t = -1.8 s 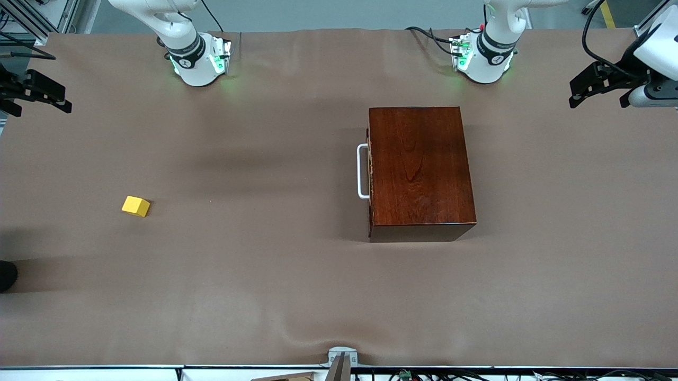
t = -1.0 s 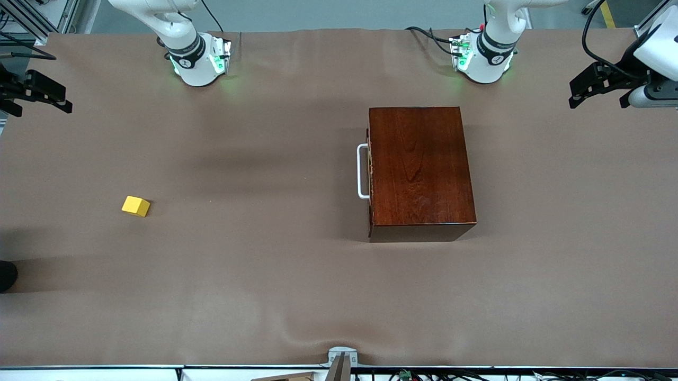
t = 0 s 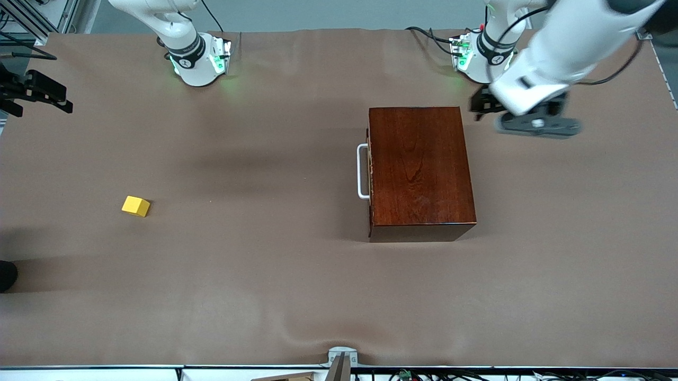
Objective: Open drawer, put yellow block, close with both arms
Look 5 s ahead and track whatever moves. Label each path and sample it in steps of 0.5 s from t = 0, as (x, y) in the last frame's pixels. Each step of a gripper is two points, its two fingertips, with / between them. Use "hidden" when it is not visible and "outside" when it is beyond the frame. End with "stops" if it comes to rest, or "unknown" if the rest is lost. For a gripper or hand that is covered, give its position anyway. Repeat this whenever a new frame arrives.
wooden drawer with white handle: (411, 174) (411, 174) (411, 174) (411, 174) (411, 174) (411, 174) (408, 174) (399, 174) (391, 174) (387, 174) (381, 174)
robot's left gripper: (478, 118)/(521, 122) (400, 135)/(439, 139) (344, 158)/(379, 157) (327, 167)/(358, 163) (331, 171)/(360, 168) (333, 172)/(361, 170) (329, 173)/(357, 170) (319, 175)/(348, 170) (311, 176)/(340, 170) (307, 176)/(336, 170) (302, 175)/(331, 171)

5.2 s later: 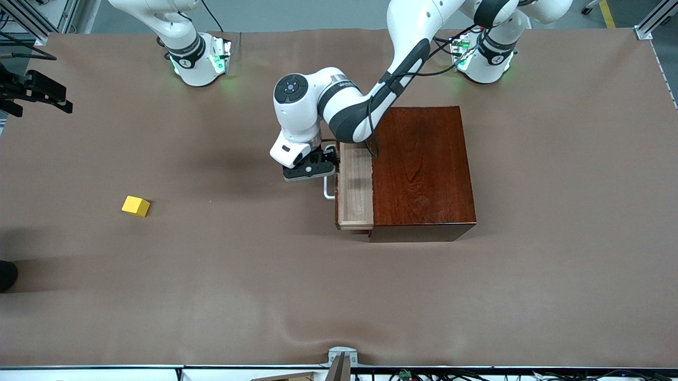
robot's left gripper: (298, 175)/(327, 170) (294, 175)/(323, 170) (293, 174)/(322, 170) (292, 175)/(322, 170) (285, 176)/(315, 172) (283, 176)/(313, 171) (319, 172)/(354, 161) (424, 172)/(466, 159) (513, 164)/(561, 156) (563, 146)/(614, 140) (584, 131)/(633, 127)
robot's right gripper: (23, 112)/(70, 109) (23, 112)/(70, 109) (23, 112)/(69, 109) (19, 112)/(65, 109) (19, 112)/(65, 109) (19, 112)/(66, 109) (20, 112)/(66, 109) (21, 121)/(67, 118) (29, 145)/(72, 143) (49, 178)/(87, 177) (65, 192)/(99, 192)

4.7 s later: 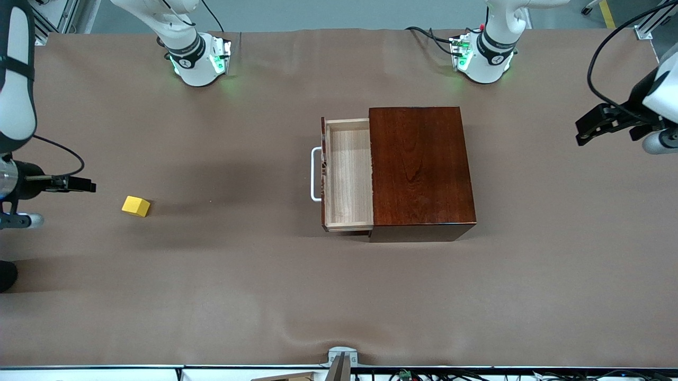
yellow block: (136, 206) (136, 206) (136, 206) (136, 206) (136, 206) (138, 206) (139, 206) (141, 206) (142, 205) (156, 201) (170, 196)
robot's left gripper: (580, 142)/(630, 137) (577, 120)/(623, 116) (574, 114)/(620, 111) stops
robot's right gripper: (57, 188)/(92, 188) (73, 193)/(106, 194) (97, 194)/(126, 197) (111, 200)/(138, 203) (111, 203)/(137, 205) (118, 205)/(140, 207) (123, 205)/(143, 207) (126, 205)/(141, 206) (130, 205)/(145, 206) (138, 204)/(155, 206) (158, 196)/(174, 200)

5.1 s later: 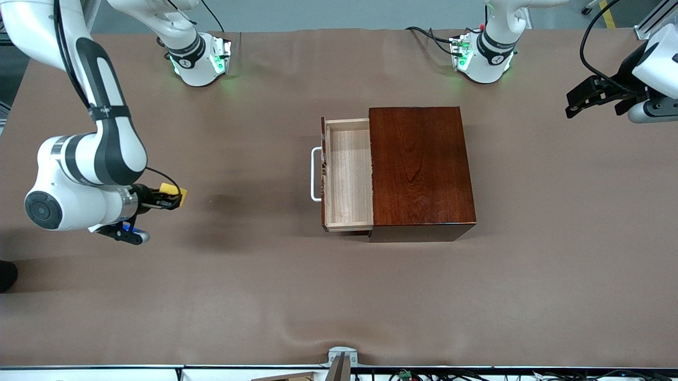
yellow block: (173, 195) (210, 178) (247, 161) (300, 153) (323, 155) (337, 157) (344, 160) (348, 163) (349, 166) stops
robot's right gripper: (163, 192)/(179, 197) (196, 175)/(212, 185) (238, 156)/(252, 169) (295, 147)/(304, 164) (320, 149)/(326, 167) (335, 149)/(340, 167) (342, 152)/(346, 170) (345, 154)/(349, 172) (346, 158)/(350, 175) (344, 156)/(348, 180) (333, 155)/(339, 187)

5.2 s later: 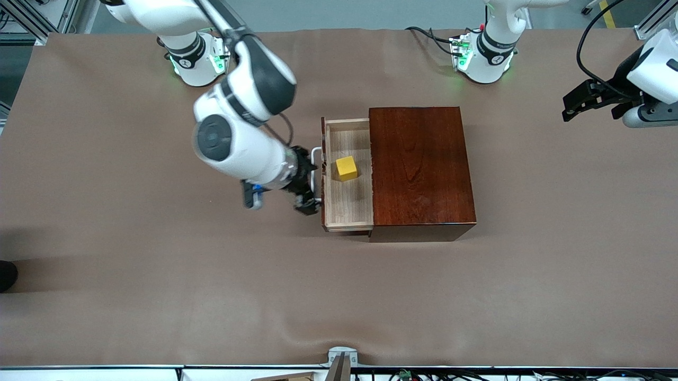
robot's left gripper: (566, 118)/(612, 115) (566, 117)/(612, 115) (554, 117)/(601, 116) (517, 119)/(562, 120) (501, 122)/(546, 123) (472, 125)/(517, 126) (381, 137)/(422, 134) (311, 159)/(345, 149) (282, 168)/(311, 155) (273, 180)/(296, 164) (281, 185)/(299, 165)
robot's right gripper: (317, 169)/(322, 202) (254, 176)/(263, 212) (198, 172)/(214, 205) (148, 155)/(171, 182) (106, 135)/(136, 153) (61, 116)/(101, 122) (41, 119)/(85, 118) (35, 114)/(83, 113) stops

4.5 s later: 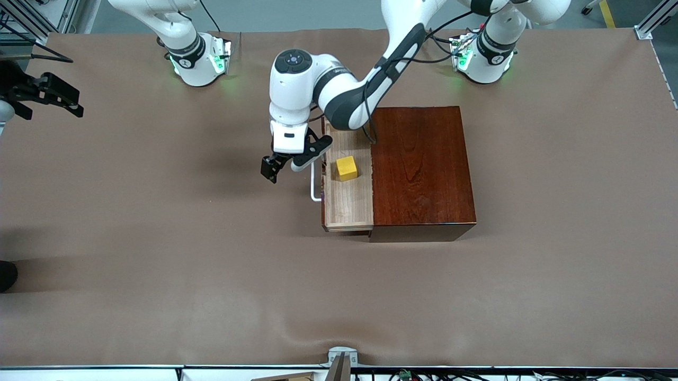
wooden drawer with white handle: (366, 175) (366, 175) (366, 175) (380, 174) (396, 174) (411, 174) stops
robot's left gripper: (273, 181)/(295, 164) (282, 185)/(300, 165) (291, 189)/(307, 168) (302, 191)/(317, 168) (321, 192)/(334, 167) (343, 198)/(353, 171) (345, 198)/(355, 171) (351, 197)/(366, 167) (444, 197)/(469, 167) (562, 183)/(603, 166) (608, 154)/(657, 148)

